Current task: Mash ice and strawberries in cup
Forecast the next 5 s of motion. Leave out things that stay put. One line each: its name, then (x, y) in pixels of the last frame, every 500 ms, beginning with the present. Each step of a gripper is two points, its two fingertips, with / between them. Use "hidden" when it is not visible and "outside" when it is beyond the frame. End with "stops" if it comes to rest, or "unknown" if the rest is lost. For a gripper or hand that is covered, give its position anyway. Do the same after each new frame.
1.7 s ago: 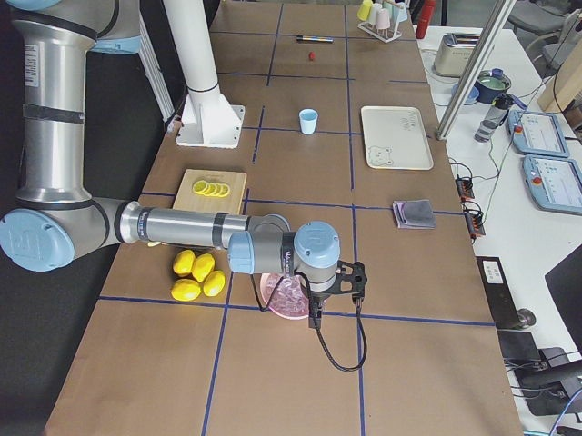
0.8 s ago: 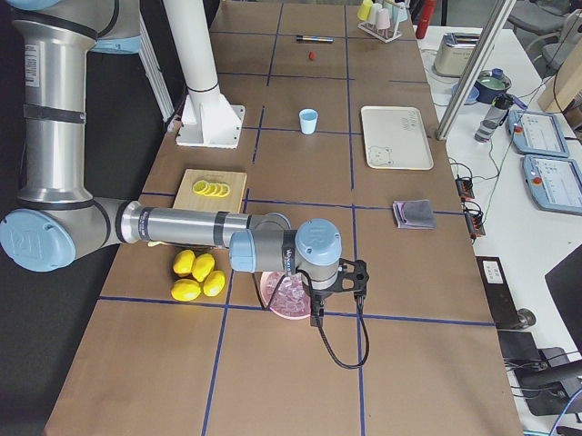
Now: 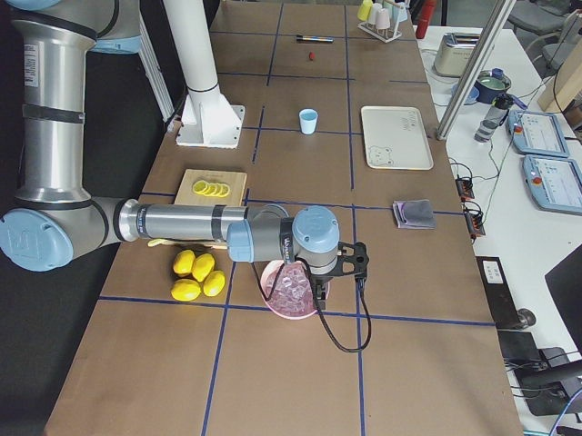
robot's left gripper: outside outside/(322, 2) outside/(322, 6) outside/(320, 8) stops
robot's right gripper: (322, 268)/(321, 301) (322, 262)/(322, 295) (323, 260)/(325, 292) (318, 248)/(322, 279) (300, 246)/(303, 274) (287, 258)/(290, 279) (282, 264)/(288, 282) (281, 267)/(288, 283) (280, 274)/(288, 289) stops

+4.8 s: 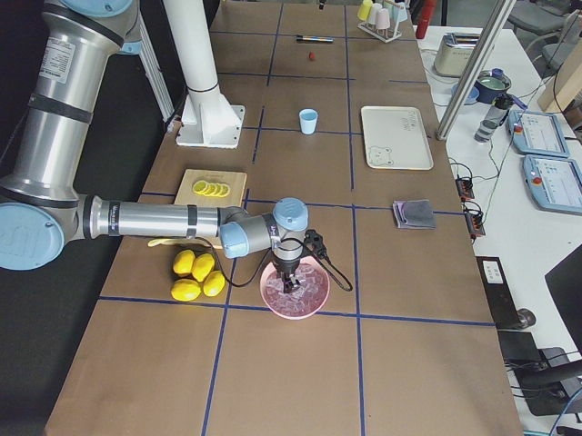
clear ice cube: (289, 290) (290, 288) (290, 286) (292, 276) (296, 256) (316, 206) (320, 162) (311, 129) (306, 107) hidden hidden
robot's right gripper: (280, 278)/(287, 291) (282, 276)/(288, 289) (283, 276)/(289, 288) (284, 278)/(287, 284) (290, 256)/(293, 262) (317, 203)/(319, 209) (318, 138)/(318, 143) (305, 108)/(305, 111) (305, 105)/(305, 108) (306, 107)/(306, 110) (308, 109)/(308, 112)

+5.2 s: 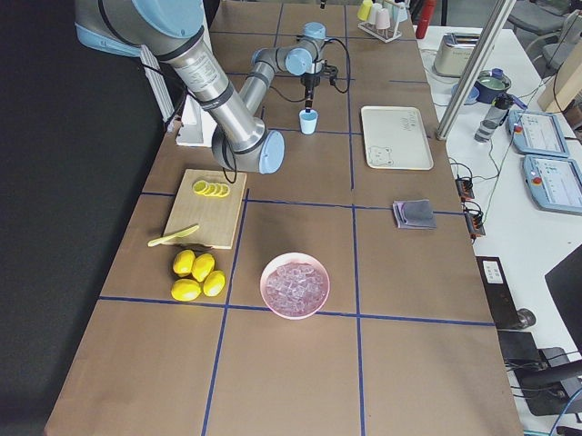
robot's right gripper: (308, 108)/(308, 113) (310, 100)/(309, 111) (320, 93)/(319, 108) (329, 135)/(331, 151) (327, 181)/(336, 203) (312, 214)/(325, 237) (305, 235)/(318, 259) (301, 251)/(312, 275) (303, 258)/(312, 279) (303, 260)/(311, 279) (301, 263)/(309, 281)

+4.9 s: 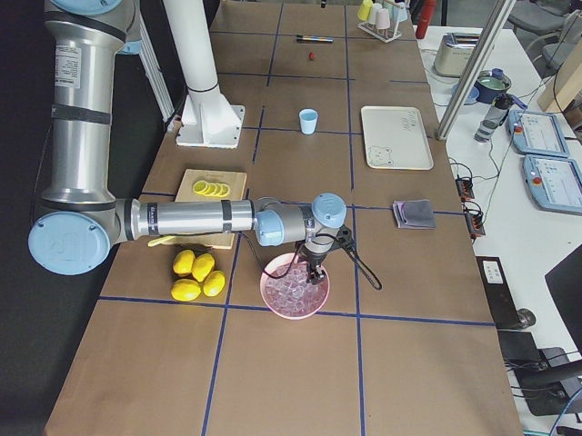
clear ice cube: (306, 286) (306, 286) (306, 286) (306, 286) (306, 286) (307, 285) (307, 278) (308, 271) (314, 227) (316, 179) (315, 134)
robot's right gripper: (301, 262)/(309, 280) (299, 266)/(307, 283) (298, 268)/(305, 285) (297, 269)/(304, 285) (295, 270)/(302, 286) (294, 271)/(301, 286) (297, 273)/(300, 282) (300, 266)/(303, 272) (306, 224)/(310, 230) (318, 170)/(320, 175) (313, 129)/(314, 133)

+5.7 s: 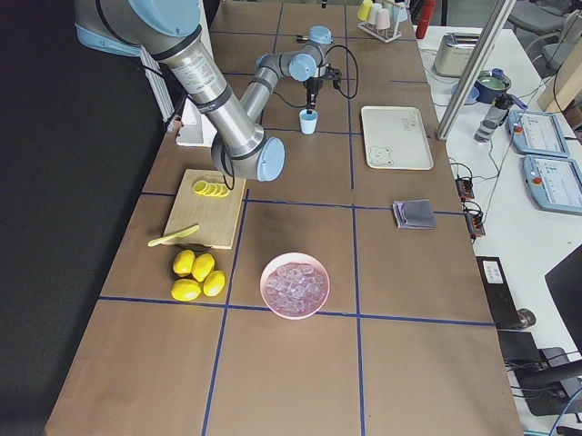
robot's right gripper: (308, 110)/(309, 114) (304, 109)/(304, 113) (304, 107)/(305, 113) (307, 101)/(308, 113) (312, 100)/(313, 116) (313, 131)/(317, 148) (307, 178)/(317, 197) (302, 223)/(316, 244) (295, 256)/(309, 277) (289, 275)/(303, 292) (289, 285)/(301, 301)

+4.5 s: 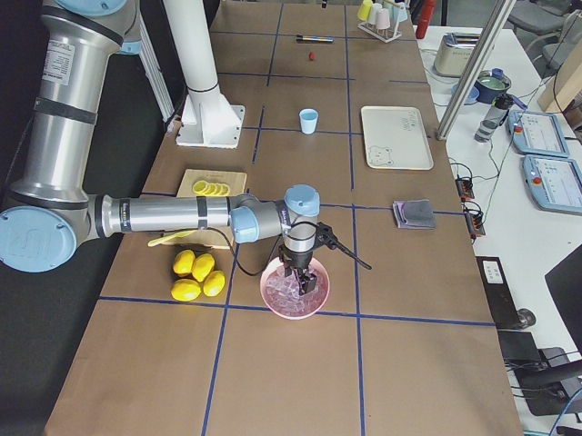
clear ice cube: (299, 294) (299, 294) (299, 294) (299, 294) (299, 294) (299, 294) (303, 286) (315, 260) (327, 235) (334, 202) (324, 146)
robot's right gripper: (289, 275)/(303, 293) (289, 285)/(301, 301) (290, 287)/(300, 300) (291, 284)/(301, 297) (292, 286)/(302, 298) (291, 288)/(301, 300) (293, 290)/(299, 298) (295, 289)/(299, 294) (309, 258)/(314, 263) (334, 198)/(337, 203) (322, 144)/(324, 149)

